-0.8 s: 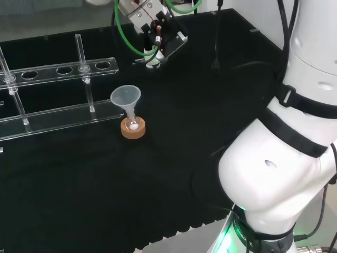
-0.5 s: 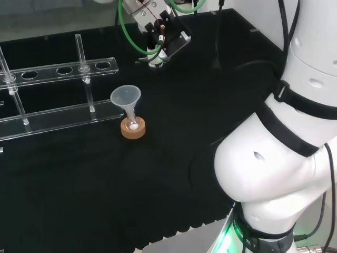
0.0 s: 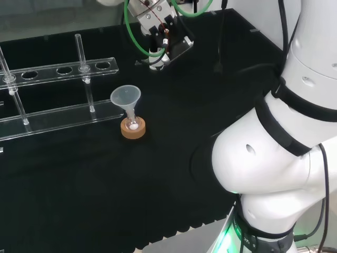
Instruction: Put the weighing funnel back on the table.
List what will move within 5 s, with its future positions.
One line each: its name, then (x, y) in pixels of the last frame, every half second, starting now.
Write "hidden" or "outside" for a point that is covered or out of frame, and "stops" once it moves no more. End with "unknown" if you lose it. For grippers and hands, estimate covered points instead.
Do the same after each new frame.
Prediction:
glass weighing funnel: (152, 64) (159, 65) (161, 67) (161, 75) (164, 83) (168, 89) (166, 94) (165, 97) (165, 99) stops
robot's hand: (163, 60) (167, 63) (173, 68) (163, 74) (175, 84) (176, 90) (173, 95) (171, 98) (171, 100) (169, 102) (170, 102)

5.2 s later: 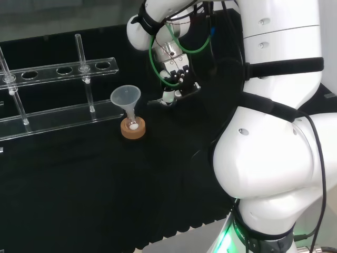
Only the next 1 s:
robot's hand: (170, 103) (165, 92) (165, 83)

